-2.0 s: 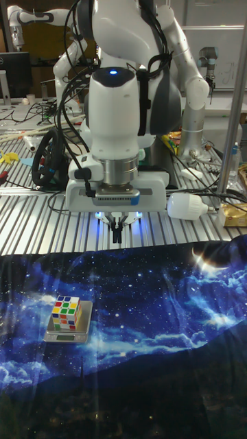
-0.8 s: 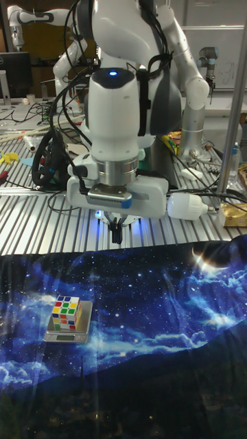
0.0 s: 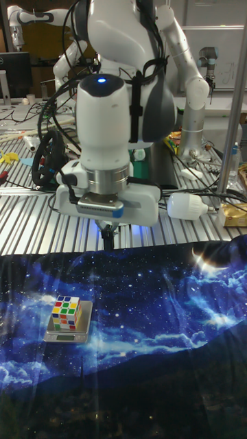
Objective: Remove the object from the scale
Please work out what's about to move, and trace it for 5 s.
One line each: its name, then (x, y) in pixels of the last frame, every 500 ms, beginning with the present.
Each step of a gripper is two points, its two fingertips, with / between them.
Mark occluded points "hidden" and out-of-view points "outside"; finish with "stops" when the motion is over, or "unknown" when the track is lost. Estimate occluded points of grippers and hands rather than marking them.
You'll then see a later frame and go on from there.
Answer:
robot gripper: (107, 250)/(112, 251) (102, 252)/(107, 252) (97, 253)/(102, 254) (94, 254)/(99, 255) (93, 255)/(98, 255) (91, 257)/(96, 258) (81, 268)/(86, 269) (72, 278)/(77, 279) (70, 282)/(75, 283) (67, 287)/(72, 288) (65, 290)/(70, 291)

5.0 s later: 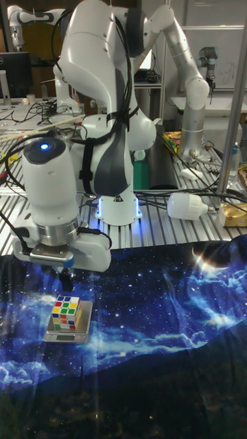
robot gripper: (65, 290)/(70, 291) (65, 292)/(70, 293) (64, 294)/(69, 294) (64, 294)/(69, 294) (64, 294)/(69, 294) (64, 294)/(69, 294) (64, 296)/(69, 297) (64, 298)/(69, 299) (63, 300)/(68, 300) (63, 301)/(68, 302) (59, 301)/(71, 303)

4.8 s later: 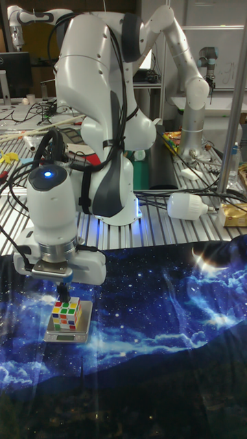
robot gripper: (63, 301)/(68, 302) (53, 300)/(77, 304) (49, 300)/(81, 305) (49, 302)/(83, 307) (49, 304)/(85, 309) (49, 306)/(85, 311) (50, 307)/(86, 313) (50, 308)/(86, 313) (50, 309)/(85, 313) (52, 309)/(83, 313) (54, 309)/(81, 313)

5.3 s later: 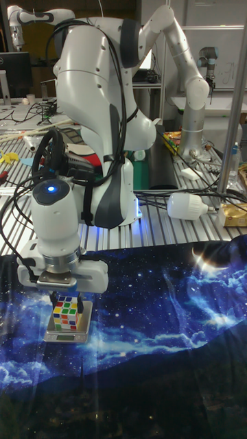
Rubik's cube: (68, 314) (76, 306) (88, 297) (99, 287) (103, 292) (104, 293) (105, 293) (111, 292) (123, 290) (132, 293) (134, 301)
robot gripper: (55, 309)/(80, 312) (65, 301)/(89, 306) (77, 292)/(100, 298) (90, 282)/(110, 290) (94, 286)/(114, 296) (95, 287)/(116, 297) (95, 288)/(118, 295) (100, 288)/(124, 294) (112, 287)/(136, 292) (121, 290)/(145, 293) (123, 297)/(147, 300)

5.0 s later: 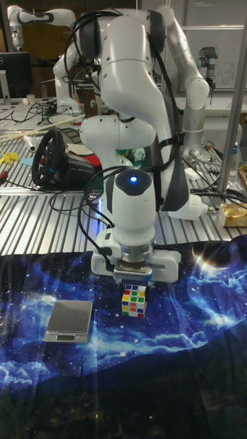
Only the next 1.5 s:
Rubik's cube: (134, 301) (136, 303) (138, 307) (139, 309)
robot gripper: (123, 297)/(147, 300) (121, 298)/(149, 301) (119, 299)/(152, 302) (117, 300)/(154, 304)

